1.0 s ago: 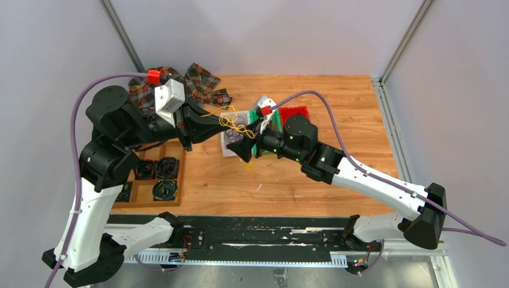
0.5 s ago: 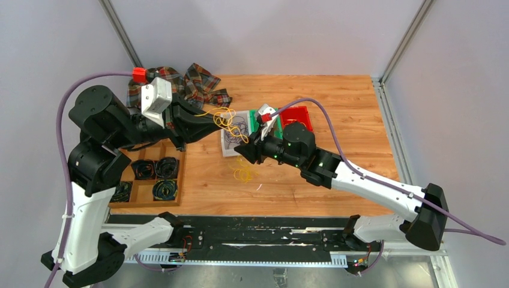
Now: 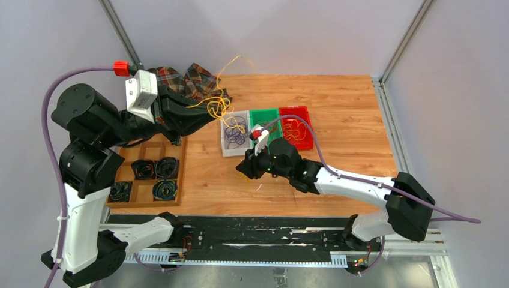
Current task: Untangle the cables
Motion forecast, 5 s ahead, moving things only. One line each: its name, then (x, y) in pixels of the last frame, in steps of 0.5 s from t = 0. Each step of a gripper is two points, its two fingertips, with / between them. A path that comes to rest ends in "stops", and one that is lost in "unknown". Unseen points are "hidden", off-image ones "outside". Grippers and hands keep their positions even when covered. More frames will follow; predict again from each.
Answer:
long yellow cable: (220, 104) (230, 102) (269, 111) (295, 120) (296, 125) (295, 127) (295, 129) (294, 130) (294, 130) (294, 130) hidden
robot's left gripper: (223, 110)/(223, 110) (227, 102)/(227, 102) (264, 110)/(264, 110) (293, 111)/(293, 111) (294, 118)/(294, 118) (287, 117)/(287, 117) (285, 116)/(290, 126) (285, 113)/(289, 124) (246, 102)/(258, 120) (209, 125)/(222, 142) (207, 130)/(220, 146)
robot's right gripper: (236, 167)/(240, 164) (245, 172)/(258, 162) (295, 146)/(314, 144) (325, 148)/(344, 153) (328, 139)/(347, 146) (317, 132)/(334, 138) (320, 129)/(335, 135) (318, 129)/(332, 134) (288, 153)/(302, 154) (265, 177)/(278, 173) (265, 169)/(265, 169)

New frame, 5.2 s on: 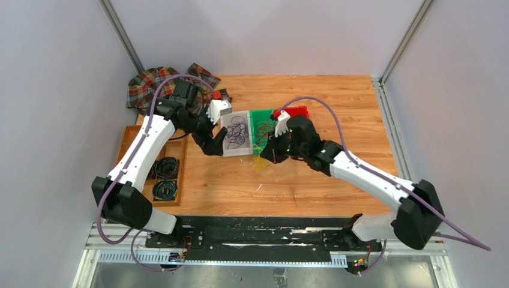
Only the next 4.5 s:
small yellow cable bundle: (260, 162) (251, 158) (249, 151) (265, 141) (281, 130) (297, 120) (294, 126) stops
robot's left gripper: (213, 137)/(223, 153) (233, 146)/(236, 165) (241, 154)/(242, 160) (235, 164)/(235, 164) (223, 152)/(230, 170) (206, 141)/(219, 158) (199, 136)/(214, 152) (192, 135)/(209, 149) (183, 139)/(202, 147) (182, 142)/(202, 147)
robot's right gripper: (261, 155)/(261, 155) (254, 145)/(255, 145) (252, 140)/(252, 139) (286, 109)/(286, 109) (301, 96)/(302, 96) (303, 100)/(304, 100) (300, 117)/(300, 117) (293, 120)/(309, 121) (330, 123)/(352, 127) (364, 148)/(384, 159)

